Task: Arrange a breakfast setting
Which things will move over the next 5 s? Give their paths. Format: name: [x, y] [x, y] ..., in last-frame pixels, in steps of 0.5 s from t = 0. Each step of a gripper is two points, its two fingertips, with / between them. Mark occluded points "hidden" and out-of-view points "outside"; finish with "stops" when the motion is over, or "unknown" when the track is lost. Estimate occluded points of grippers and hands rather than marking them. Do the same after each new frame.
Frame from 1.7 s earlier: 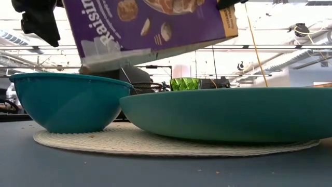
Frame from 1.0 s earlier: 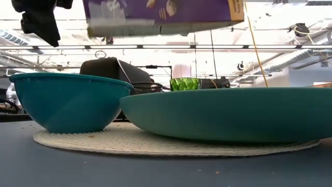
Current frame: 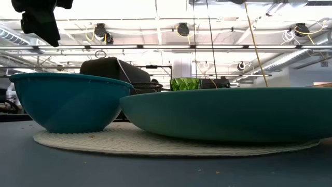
robot's left gripper: [57, 48]/[59, 42] [68, 40]/[69, 31] outside outside outside outside outside outside outside stops

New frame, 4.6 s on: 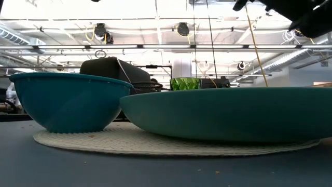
purple cereal box: hidden hidden hidden hidden hidden hidden hidden hidden hidden [84, 6] [77, 24]
robot's left gripper: outside outside outside outside outside outside outside outside outside outside [71, 37]/[79, 37]

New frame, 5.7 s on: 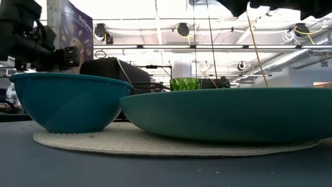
purple cereal box: [70, 48] [71, 55] [74, 63] [76, 69] [75, 70] [76, 70] [79, 70] [80, 70] stops
robot's left gripper: [66, 67]/[74, 66] [66, 76]/[74, 75] [67, 87]/[75, 86] [67, 96]/[76, 95] [67, 97]/[77, 96] [66, 102]/[80, 99] [65, 102]/[83, 101] [67, 100]/[84, 98] [69, 95]/[86, 92] [71, 83]/[89, 80] [72, 71]/[90, 68]

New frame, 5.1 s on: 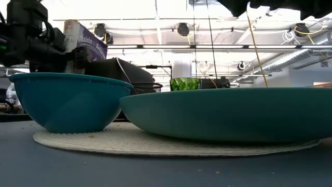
robot's left gripper: [72, 69]/[90, 65] [71, 61]/[88, 56] [74, 52]/[90, 46] [80, 24]/[97, 20] [83, 2]/outside outside outside outside [136, 16]/[145, 7] [126, 36]/[135, 32] [123, 53]/[133, 52]

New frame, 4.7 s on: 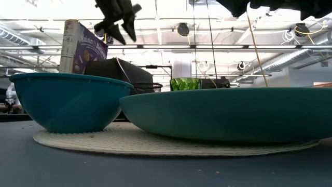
slice of brown bread: hidden hidden hidden hidden hidden [117, 63] [122, 53] [136, 36] [152, 20] [172, 14] [205, 21]
robot's left gripper: [126, 45]/[135, 43] [121, 55]/[131, 55] [113, 65]/[123, 66] [117, 65]/[122, 66] [117, 66]/[120, 66] [117, 59]/[119, 59] [122, 44]/[124, 44] [132, 28]/[135, 26] [146, 10]/[148, 7] [166, 3]/outside [202, 15]/[206, 8]

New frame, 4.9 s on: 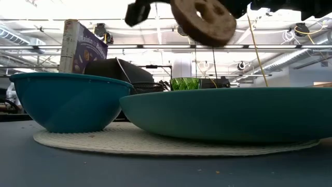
slice of brown bread: [203, 17] [212, 39] [221, 62] [229, 84] [227, 90] [224, 96] hidden hidden hidden hidden hidden
robot's left gripper: [194, 10]/[198, 3] [215, 44]/[221, 37] [216, 72]/[222, 66] [214, 80]/[219, 75] [213, 81]/[219, 76] [202, 92]/[214, 83] [200, 94]/[212, 86] [200, 53]/[209, 42] outside outside [147, 24]/[150, 15]
robot's right gripper: outside outside/[214, 2] outside/[214, 2] outside/[214, 2] outside/[214, 2] outside/[214, 2] outside/[214, 2] outside/[214, 2] outside/[214, 3] outside outside

